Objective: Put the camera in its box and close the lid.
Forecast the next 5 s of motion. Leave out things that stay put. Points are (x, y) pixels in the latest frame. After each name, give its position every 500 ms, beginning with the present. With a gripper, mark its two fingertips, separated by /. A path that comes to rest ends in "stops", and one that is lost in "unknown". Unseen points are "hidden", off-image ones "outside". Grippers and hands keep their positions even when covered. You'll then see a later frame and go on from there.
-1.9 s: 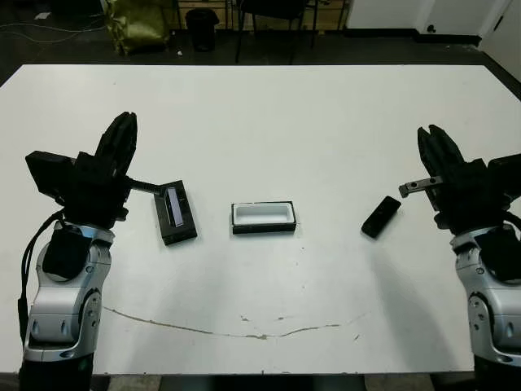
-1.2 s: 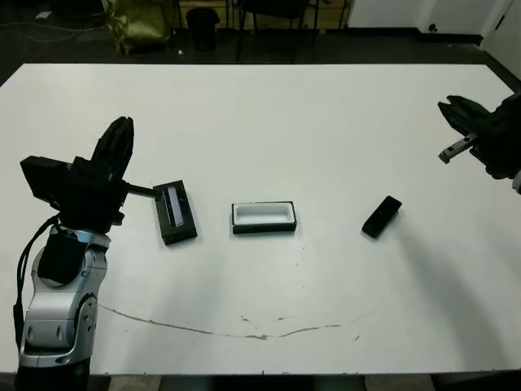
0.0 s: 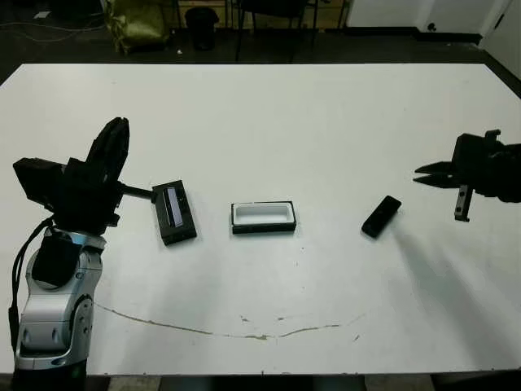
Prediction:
small black camera: (381, 217) (381, 217) (381, 217) (381, 217) (381, 217) (381, 217) (381, 217) (381, 217) (378, 216) (372, 214) (367, 212)
left gripper: (118, 118)/(126, 119) (117, 119)/(125, 120) (116, 121)/(125, 122) (116, 123)/(125, 124) (115, 123)/(124, 124) (115, 124)/(124, 125) (115, 124)/(124, 125) (116, 125)/(125, 126) (117, 128)/(126, 128) stops
right gripper: (413, 179)/(414, 171) (405, 200)/(406, 192) (403, 213)/(404, 205) (402, 219)/(402, 211) (401, 223)/(402, 215) (402, 225)/(403, 218) (402, 222)/(403, 215) (400, 218)/(401, 210) (391, 213)/(393, 205) (381, 208)/(382, 201) (372, 204)/(373, 197)

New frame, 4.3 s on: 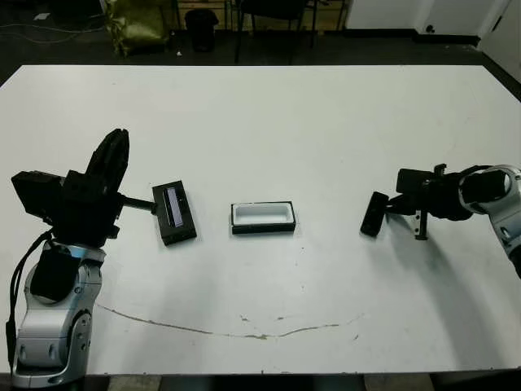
small black camera: (374, 214) (369, 213) (364, 212) (359, 211) (353, 212) stops
right gripper: (384, 210)/(386, 203) (375, 206)/(377, 199) (366, 201)/(368, 195) (357, 198)/(359, 192) (349, 197)/(350, 191) (348, 195)/(348, 188) (374, 152)/(379, 146) (376, 160)/(385, 152) (360, 198)/(380, 176) (342, 219)/(382, 181) (344, 226)/(384, 192)

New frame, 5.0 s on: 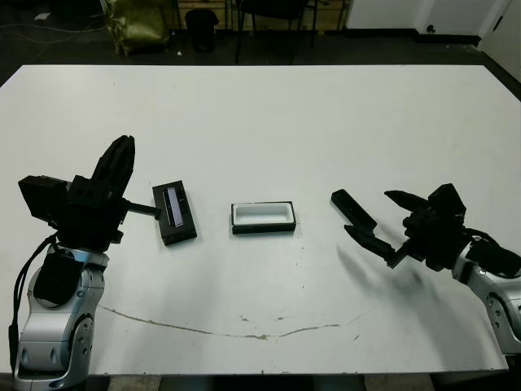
small black camera: (354, 212) (354, 212) (354, 212) (354, 212) (351, 206) (347, 199) (343, 191) (312, 185) (274, 180) (269, 187) (270, 197)
left gripper: (124, 136)/(132, 137) (125, 136)/(133, 137) (124, 135)/(132, 136) (123, 134)/(131, 135) (124, 131)/(132, 132) (124, 128)/(133, 129) (125, 124)/(133, 125) (127, 124)/(135, 125) (130, 124)/(138, 125) stops
right gripper: (344, 226)/(384, 192) (341, 232)/(379, 200) (336, 233)/(374, 202) (331, 233)/(369, 204) (333, 225)/(365, 201) (336, 215)/(360, 196) (339, 206)/(356, 191) (314, 199)/(325, 181) (283, 193)/(287, 171) (280, 199)/(281, 176) (282, 207)/(280, 185)

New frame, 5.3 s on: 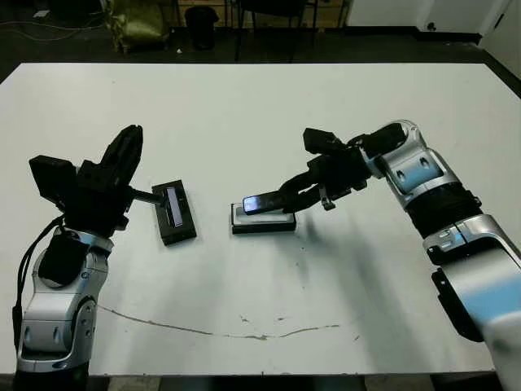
small black camera: (269, 202) (265, 208) (262, 210) stops
left gripper: (133, 125)/(141, 126) (132, 125)/(140, 126) (132, 126)/(140, 126) (132, 127)/(140, 128) (132, 129)/(140, 130) (131, 131)/(140, 132) (131, 131)/(140, 132) (132, 131)/(140, 132) (133, 131)/(141, 133) (132, 133)/(140, 134) (133, 139)/(141, 140)
right gripper: (282, 212)/(278, 191) (278, 217)/(274, 195) (275, 220)/(271, 199) (272, 221)/(269, 200) (271, 222)/(268, 200) (271, 222)/(268, 201) (271, 223)/(267, 198) (274, 225)/(266, 189) (277, 227)/(265, 181) (294, 188)/(299, 161) (312, 168)/(325, 155)

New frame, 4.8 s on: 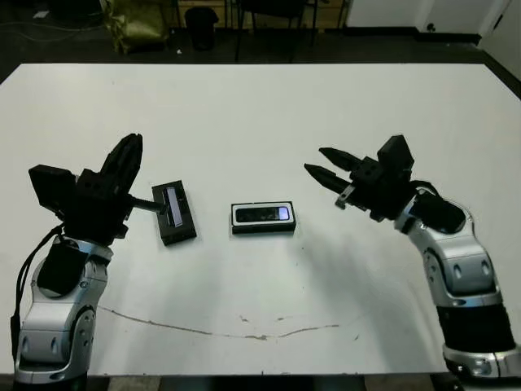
left gripper: (132, 134)/(140, 135) (134, 146)/(142, 147) (145, 166)/(153, 167) (166, 153)/(172, 157) (191, 164)/(196, 169) (211, 183)/(214, 189) (206, 198)/(210, 203) (202, 200)/(205, 205) (203, 206)/(206, 212) (201, 215)/(204, 221) (198, 222)/(201, 227)
right gripper: (304, 165)/(319, 149) (323, 172)/(334, 165) (336, 185)/(346, 180) (340, 183)/(350, 180) (343, 184)/(353, 181) (346, 186)/(355, 183) (347, 189)/(357, 186) stops

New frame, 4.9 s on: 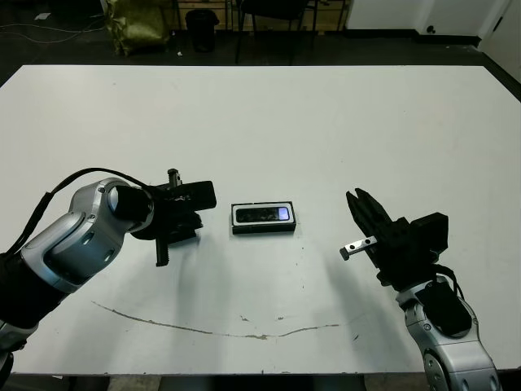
black box lid: (174, 213) (168, 211) (160, 209) (154, 208) (150, 208) (145, 208) stops
left gripper: (199, 221)/(203, 226) (193, 225)/(196, 231) (176, 228)/(179, 235) (178, 212)/(181, 219) (185, 190)/(189, 196) (192, 169)/(196, 174) (139, 162)/(158, 175) (139, 179)/(190, 218) (126, 185)/(177, 222) (113, 191)/(163, 225) (103, 195)/(151, 228)
right gripper: (347, 191)/(357, 188) (347, 191)/(357, 188) (347, 191)/(357, 188) (346, 193)/(356, 190) (346, 195)/(355, 191) (345, 196)/(354, 193) (343, 200)/(352, 196) (342, 202)/(351, 199) (341, 203)/(350, 200) stops

